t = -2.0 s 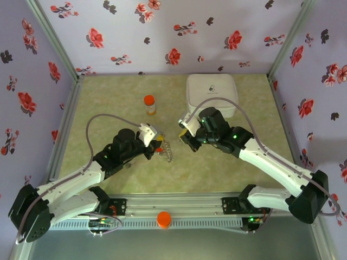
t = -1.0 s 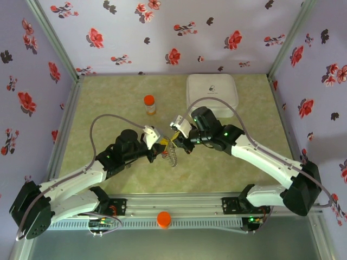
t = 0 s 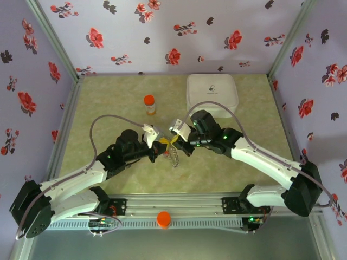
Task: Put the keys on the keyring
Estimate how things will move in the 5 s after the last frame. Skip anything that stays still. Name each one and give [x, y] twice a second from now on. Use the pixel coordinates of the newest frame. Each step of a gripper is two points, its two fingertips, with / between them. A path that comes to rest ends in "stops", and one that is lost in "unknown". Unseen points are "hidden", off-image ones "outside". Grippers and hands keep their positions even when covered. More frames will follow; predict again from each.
robot's right gripper: [172, 142]/[172, 142] [171, 140]/[171, 140] [171, 138]/[171, 138] [172, 137]/[172, 137] [171, 137]/[171, 137] [172, 139]/[173, 138] [176, 147]/[180, 139] [175, 147]/[177, 142] [176, 148]/[176, 148] stops

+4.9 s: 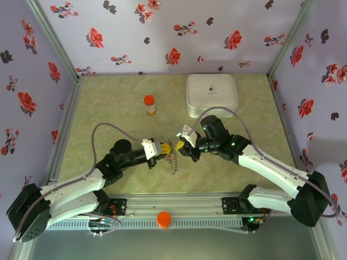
metal keyring plate with small rings: [172, 157] [175, 157] [176, 158] [175, 159] [175, 162] stops
key with red tag: [169, 159] [175, 163] [175, 165] [169, 166] [170, 166] stops
key with yellow tag: [172, 150] [173, 151] [175, 152] [174, 155] [173, 158] stops
robot's left gripper: [171, 149]/[171, 149] [172, 149]/[172, 149] [174, 150]/[174, 150] [175, 151]/[175, 151] [175, 152]/[176, 157] [176, 155]/[176, 157] stops
robot's right gripper: [176, 149]/[176, 148] [177, 152]/[179, 146] [177, 151]/[178, 145] [176, 150]/[176, 150] [179, 155]/[179, 155] [177, 156]/[177, 156] [181, 155]/[182, 149] [179, 157]/[180, 152] [179, 155]/[179, 155] [178, 156]/[178, 156] [179, 157]/[180, 151]

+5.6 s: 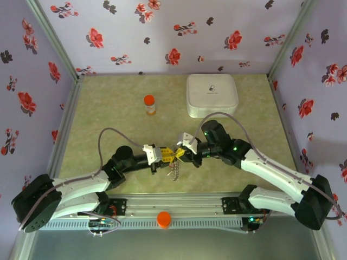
robot's right gripper: [176, 155]/[176, 155] [178, 157]/[178, 157] [178, 156]/[178, 156] [177, 157]/[177, 154] [181, 152]/[184, 142] [181, 149]/[182, 145] [182, 155]/[183, 150] [181, 156]/[182, 152] [181, 154]/[181, 154] [181, 154]/[182, 151] [178, 154]/[178, 151]

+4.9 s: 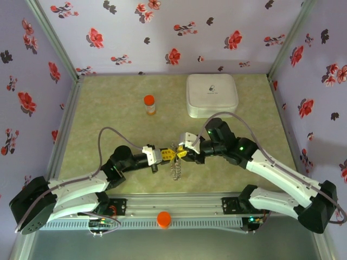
key with red tag: [173, 167] [170, 169] [170, 166] [168, 165] [165, 165] [165, 166] [167, 166] [172, 168] stops

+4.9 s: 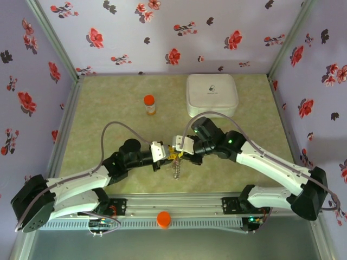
key with red tag: [173, 167] [172, 168] [172, 167] [174, 166] [174, 167] [173, 167] [173, 169] [173, 169] [165, 170] [172, 169] [183, 168]
robot's right gripper: [180, 154]/[180, 154] [184, 156]/[185, 150] [185, 156]/[186, 150] [184, 157]/[185, 151] [182, 154]/[182, 153] [182, 155]/[182, 154] [182, 158]/[183, 152] [182, 156]/[182, 156] [180, 157]/[180, 156] [182, 159]/[183, 153] [181, 157]/[181, 156]

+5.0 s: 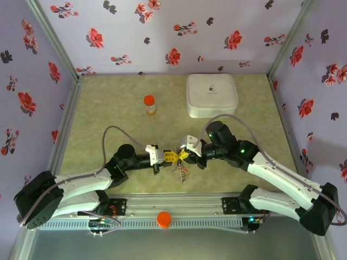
key with red tag: [183, 168] [182, 167] [181, 166] [184, 163] [179, 167] [176, 167] [173, 168] [176, 167] [180, 165] [181, 164] [170, 168]
key with yellow tag: [177, 160] [178, 159] [179, 158] [180, 159] [176, 160] [177, 159] [177, 159] [178, 155] [180, 153] [181, 152] [178, 154]
robot's left gripper: [179, 158]/[179, 158] [177, 150]/[178, 154] [177, 152]/[178, 156] [177, 156]/[177, 156] [177, 155]/[177, 155] [177, 154]/[177, 154] [178, 154]/[178, 154] [178, 153]/[178, 153] [179, 157]/[179, 157] [178, 154]/[178, 154] [174, 142]/[178, 153]
robot's right gripper: [181, 157]/[181, 156] [183, 155]/[183, 154] [180, 154]/[180, 154] [184, 154]/[184, 148] [182, 158]/[184, 152] [180, 157]/[180, 153] [179, 157]/[180, 152] [182, 156]/[182, 155] [181, 158]/[181, 158] [185, 152]/[185, 152] [186, 151]/[186, 150]

